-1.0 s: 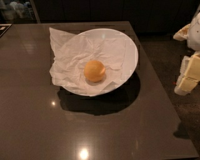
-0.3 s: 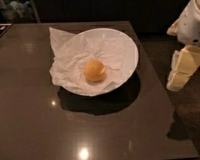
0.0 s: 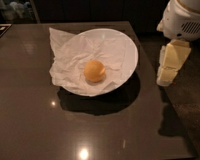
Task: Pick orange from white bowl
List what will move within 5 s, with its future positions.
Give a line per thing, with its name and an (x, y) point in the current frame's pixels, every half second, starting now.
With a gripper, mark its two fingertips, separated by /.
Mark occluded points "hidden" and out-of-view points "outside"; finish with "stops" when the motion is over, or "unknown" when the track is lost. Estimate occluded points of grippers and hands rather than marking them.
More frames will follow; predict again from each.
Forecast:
robot gripper: (162, 84)/(158, 30) (143, 78)/(143, 33) (136, 74)/(138, 32) (119, 72)/(122, 33) (102, 73)/(104, 37) (98, 75)/(100, 41) (94, 77)/(95, 46) (91, 80)/(92, 51) (90, 84)/(92, 55) (90, 82)/(92, 63) (90, 81)/(92, 65)

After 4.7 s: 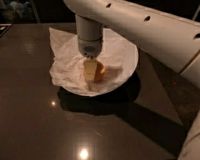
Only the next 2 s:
orange: (94, 72) (94, 72) (95, 70) (98, 67) (101, 62)
robot gripper: (90, 81)/(92, 65) (90, 81)/(92, 65) (92, 80)/(94, 63) (95, 78)/(97, 60) (99, 76)/(100, 55)

